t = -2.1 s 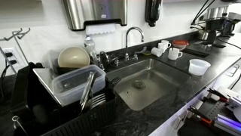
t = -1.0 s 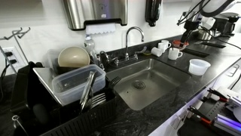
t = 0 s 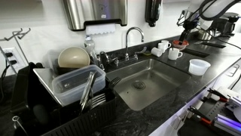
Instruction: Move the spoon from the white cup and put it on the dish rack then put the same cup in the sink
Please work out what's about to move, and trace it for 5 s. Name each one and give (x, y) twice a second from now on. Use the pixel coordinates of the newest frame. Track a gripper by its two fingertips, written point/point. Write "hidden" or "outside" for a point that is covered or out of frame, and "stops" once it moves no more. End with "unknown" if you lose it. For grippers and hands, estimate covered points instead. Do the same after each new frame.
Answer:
metal spoon: (172, 50) (172, 50) (172, 50) (172, 50) (172, 50) (172, 50) (172, 47) (170, 43) (168, 43) (166, 43) (165, 44)
gripper: (184, 38)/(180, 44) (180, 40)/(176, 46) (176, 42)/(172, 49) (174, 44)/(170, 50) (172, 47)/(170, 49) (172, 48)/(171, 48) (172, 43)/(171, 43) (172, 38)/(172, 38) (168, 36)/(168, 36) (168, 35)/(168, 35) (167, 40)/(167, 40)

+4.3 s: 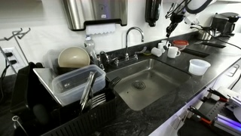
metal spoon: (166, 42) (165, 44) (164, 45) (161, 46) (143, 42) (138, 41) (136, 43) (133, 49) (130, 53) (129, 54) (120, 55)
gripper: (167, 36)/(167, 36) (168, 37)/(168, 37) (165, 41)/(165, 41) (164, 41)/(164, 41) (148, 29)/(148, 29) (145, 29)/(145, 29) (143, 29)/(143, 28) (138, 28)/(138, 28) (137, 33)/(138, 33) (137, 34)/(138, 34) (130, 33)/(130, 33)

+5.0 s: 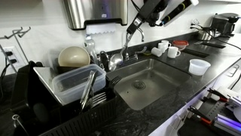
metal spoon: (120, 55) (116, 62) (112, 69) (108, 77) (104, 85) (103, 91) (104, 94) (106, 97) (109, 100) stops
gripper: (130, 33)/(130, 33) (126, 41)/(126, 41) (122, 50)/(122, 49) (116, 60)/(116, 60) (112, 68)/(112, 68) (110, 72)/(110, 72) (110, 77)/(110, 77) (106, 77)/(107, 76) (107, 67)/(107, 65) (118, 57)/(117, 54) (139, 44)/(136, 44)

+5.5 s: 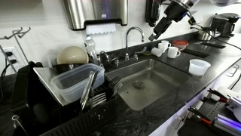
gripper: (154, 38)/(150, 40) (155, 38)/(151, 40) (163, 37)/(157, 39) (174, 38)/(167, 42) (175, 38)/(168, 42) (179, 38)/(171, 42) (182, 41)/(174, 45) (177, 45)/(169, 49) (174, 47)/(167, 51) (173, 48)/(166, 52) (171, 50)/(167, 52)

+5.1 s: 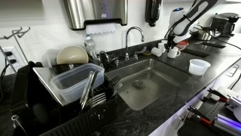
white cup: (173, 52) (174, 52) (174, 49) (170, 51) (166, 57) (165, 67) (163, 73) (160, 77) (157, 78) stops
gripper: (171, 50)/(168, 52) (171, 51)/(170, 52) (171, 50)/(170, 50) (166, 48)/(166, 49) (161, 55)/(161, 55) (162, 67)/(162, 67) (160, 74)/(159, 74) (157, 78)/(157, 78) (153, 77)/(153, 78) (154, 71)/(150, 74) (157, 63)/(151, 67)

